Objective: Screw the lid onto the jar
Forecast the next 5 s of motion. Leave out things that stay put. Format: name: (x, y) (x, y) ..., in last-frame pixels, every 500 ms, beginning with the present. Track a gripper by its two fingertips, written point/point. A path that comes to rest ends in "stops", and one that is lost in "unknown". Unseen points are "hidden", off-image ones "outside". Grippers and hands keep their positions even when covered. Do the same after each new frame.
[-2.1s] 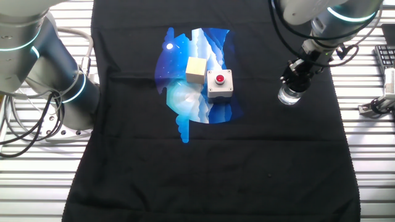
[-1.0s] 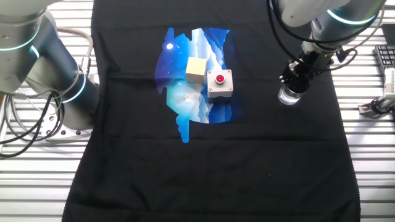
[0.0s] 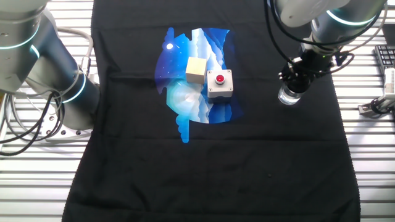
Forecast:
black robot gripper: (288, 83)/(309, 80) (288, 82)/(309, 80) (288, 81)/(309, 81) (288, 80)/(309, 82) (288, 79)/(309, 83) (288, 78)/(308, 84) (288, 77)/(308, 85) (289, 76)/(307, 86) (290, 76)/(307, 86) stops

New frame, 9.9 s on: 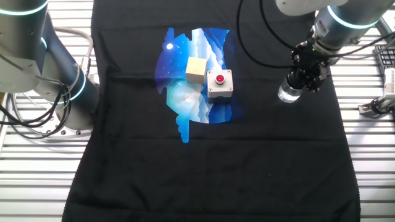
black robot gripper: (295, 69)/(304, 86) (295, 69)/(304, 85) (295, 68)/(304, 85) (295, 68)/(303, 85) (295, 68)/(303, 85) (295, 68)/(303, 85) (295, 69)/(304, 86) (294, 68)/(306, 87) (294, 65)/(309, 86) (295, 60)/(313, 83) (296, 56)/(317, 80)

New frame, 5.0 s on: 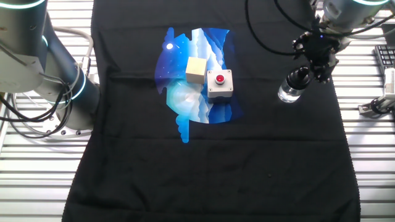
black robot gripper: (296, 56)/(317, 80) (293, 59)/(320, 74) (289, 62)/(322, 68) (287, 65)/(323, 64) (283, 71)/(316, 63) (278, 76)/(309, 61) (276, 80)/(306, 61) (276, 80)/(306, 62) (281, 82)/(311, 64) (281, 84)/(310, 65) (282, 85)/(310, 67)

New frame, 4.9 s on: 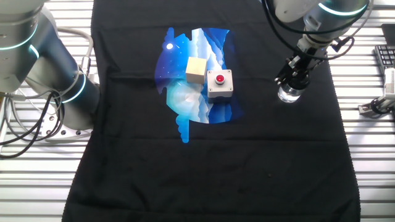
black robot gripper: (281, 85)/(310, 67) (283, 85)/(309, 68) (284, 85)/(308, 70) (285, 85)/(308, 71) (286, 85)/(307, 72) (288, 84)/(306, 74) (288, 84)/(305, 74) (288, 84)/(306, 76) stops

